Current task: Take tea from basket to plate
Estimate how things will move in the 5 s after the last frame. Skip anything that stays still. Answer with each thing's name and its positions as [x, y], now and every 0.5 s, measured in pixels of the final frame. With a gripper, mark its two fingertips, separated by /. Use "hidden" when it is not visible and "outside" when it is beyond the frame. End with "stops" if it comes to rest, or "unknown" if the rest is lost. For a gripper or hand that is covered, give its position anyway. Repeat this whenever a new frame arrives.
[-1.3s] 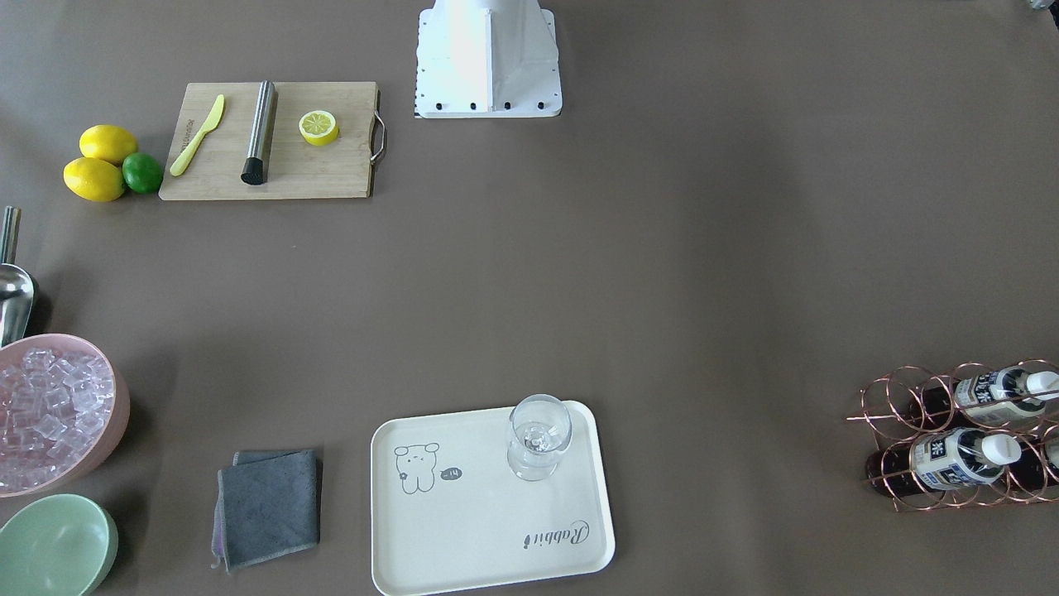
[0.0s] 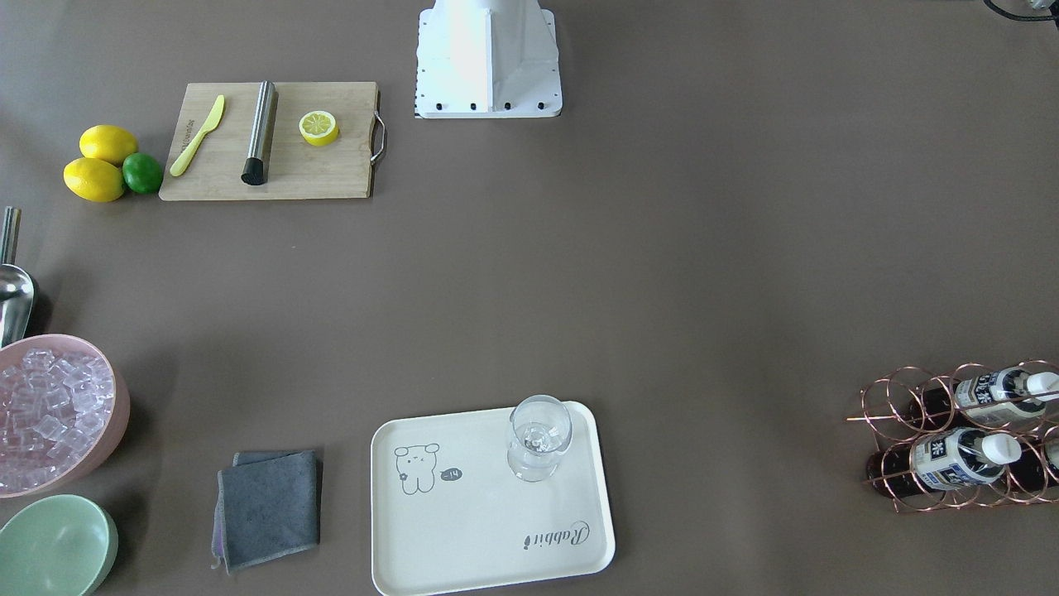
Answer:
copper wire basket: [975, 437] [975, 437] [975, 437] [976, 434] [979, 424] [982, 414] [914, 356] [810, 273] [706, 191] [640, 165] [588, 159]
tea bottle: [942, 462] [942, 462] [942, 462] [942, 458] [945, 448] [947, 437] [871, 378] [756, 294] [641, 211] [572, 185] [519, 179]
tea bottle: [985, 397] [985, 397] [985, 397] [986, 394] [990, 384] [995, 374] [927, 316] [823, 234] [719, 153] [651, 128] [595, 125]
tea bottle: [1049, 462] [1049, 462] [1049, 462] [1049, 459] [1050, 452] [1051, 445] [983, 391] [882, 314] [781, 237] [711, 211] [653, 202]
right gripper: outside outside outside outside outside outside outside outside [774, 61]/[784, 40] [711, 62]/[719, 41] [624, 63]/[631, 44]

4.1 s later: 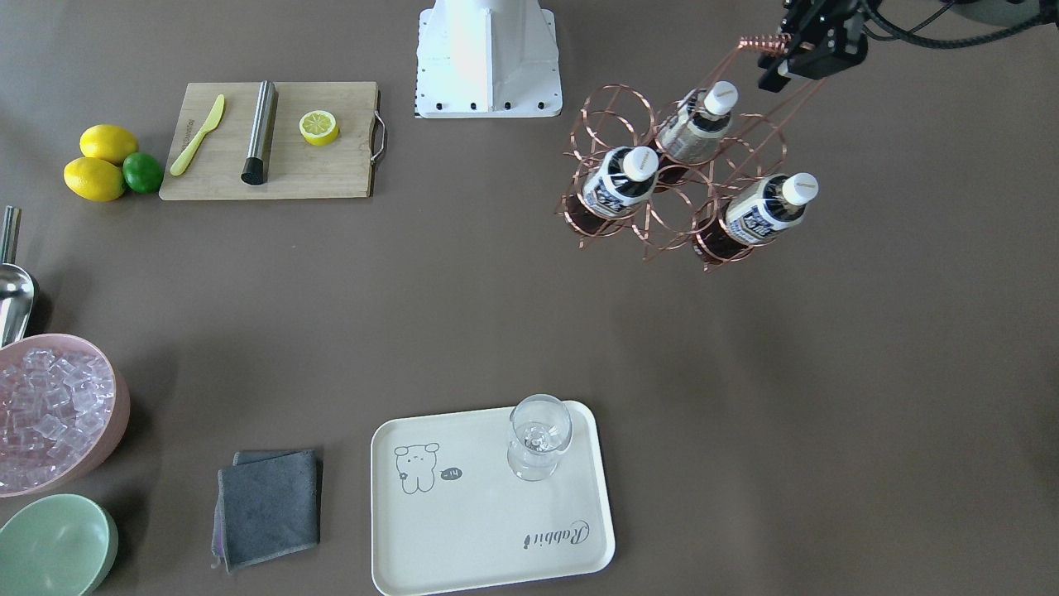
copper wire basket: [678, 169] [627, 163] [575, 158] [524, 154] [488, 175] [498, 188] [505, 195] stops
tea bottle: [611, 189] [558, 183] [505, 177] [453, 173] [422, 192] [434, 205] [442, 215] stops
tea bottle: [692, 131] [636, 127] [580, 124] [526, 123] [493, 147] [499, 157] [503, 163] stops
tea bottle: [755, 217] [696, 208] [637, 200] [580, 194] [549, 220] [562, 216] [569, 215] [569, 220] stops
left gripper: outside outside outside [91, 230]/[41, 287] [184, 232]/[139, 293] [225, 229]/[180, 290] [269, 216]/[226, 278] [318, 189]/[279, 252] [366, 161]/[332, 227] [395, 154]/[361, 217] [418, 153]/[381, 214]
right gripper: [774, 61]/[784, 40] [688, 62]/[696, 42] [601, 64]/[607, 44] [519, 66]/[524, 48] [511, 91]/[516, 73] [509, 107]/[513, 88] [509, 116]/[512, 98] [511, 117]/[514, 99] stops

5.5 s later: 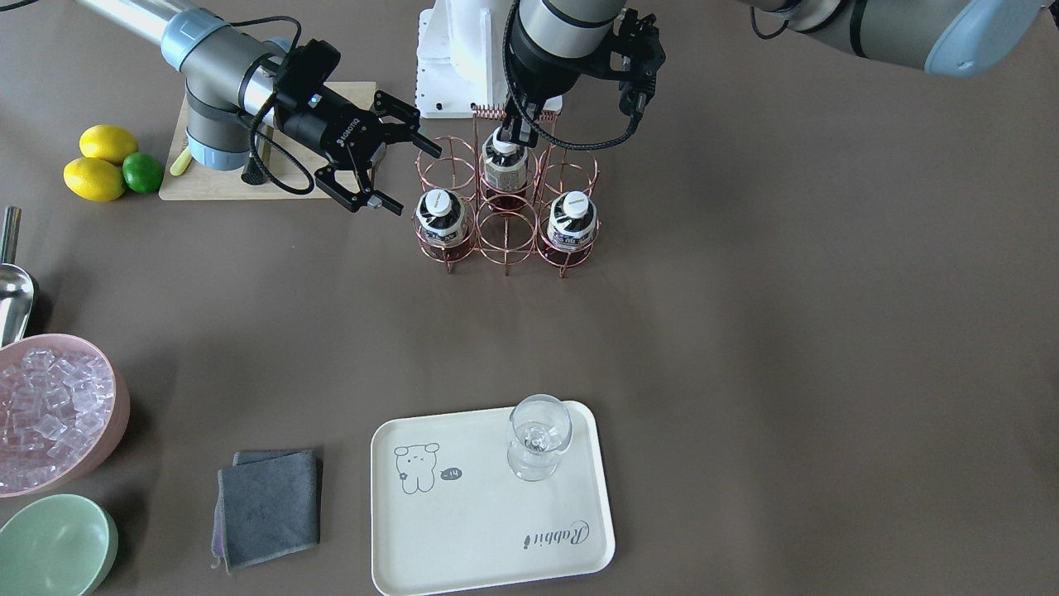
tea bottle: [442, 223] [442, 222] [442, 222] [442, 222] [442, 222] [442, 222] [442, 222] [439, 213] [436, 203] [416, 207] [389, 215]
left gripper: [439, 152]/[400, 210] [450, 157]/[410, 214] [453, 164]/[415, 218] [453, 171]/[417, 221] [453, 179]/[419, 225] [456, 179]/[424, 220] [458, 179]/[429, 214] [452, 170]/[426, 201] [444, 160]/[422, 186] [418, 160]/[396, 187] [385, 165]/[363, 193]

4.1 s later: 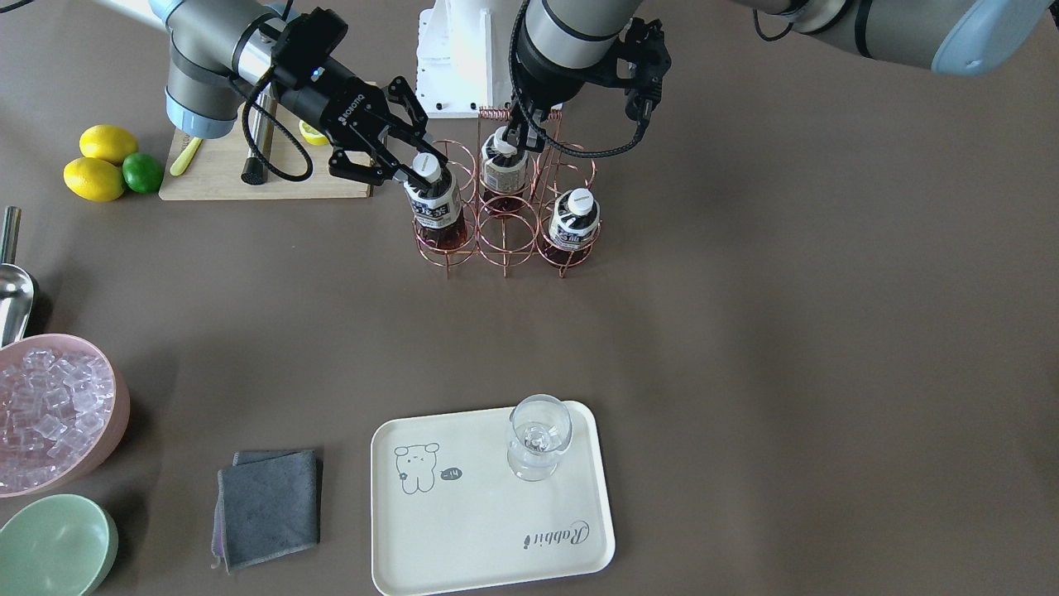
copper wire basket: [505, 199] [504, 201] [503, 204] [509, 208] [525, 217] [600, 224] [739, 238] [870, 311] [970, 368] [984, 381] [999, 394]
tea bottle: [435, 200] [408, 209] [382, 218] [362, 239] [357, 284] [363, 362] [382, 464] [404, 468] [421, 469] [426, 465] [430, 462]
tea bottle: [505, 169] [503, 171] [502, 173] [508, 178] [527, 190] [604, 196] [747, 205] [885, 278] [989, 334] [999, 346] [1009, 358]
tea bottle: [571, 225] [571, 226] [571, 226] [577, 233] [597, 252] [676, 266] [821, 285] [950, 357] [1045, 413] [1050, 424] [1054, 434]
left gripper: [442, 157]/[420, 182] [409, 162]/[387, 188] [376, 166]/[355, 195] [353, 186]/[332, 216] [351, 237]/[329, 267] [357, 321]/[333, 353] [375, 426]/[348, 461] [398, 432]/[372, 464] [417, 435]/[392, 466] [424, 432]/[399, 463] [431, 428]/[406, 460]
right gripper: [525, 129]/[528, 111] [527, 130]/[530, 112] [530, 132]/[533, 113] [541, 130]/[545, 112] [571, 122]/[576, 104] [675, 127]/[682, 107] [839, 144]/[847, 123] outside outside outside outside

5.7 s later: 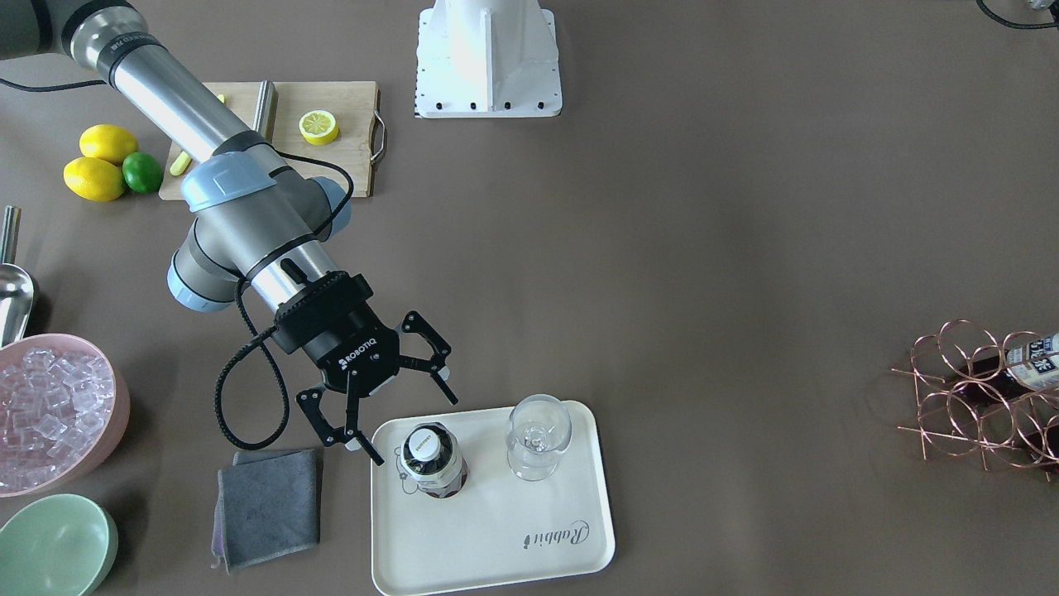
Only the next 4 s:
left gripper: [455, 401]/[381, 462] [401, 350]/[330, 407] [348, 300]/[279, 352] [289, 252]/[222, 298] [151, 235]/[74, 253] outside outside outside outside

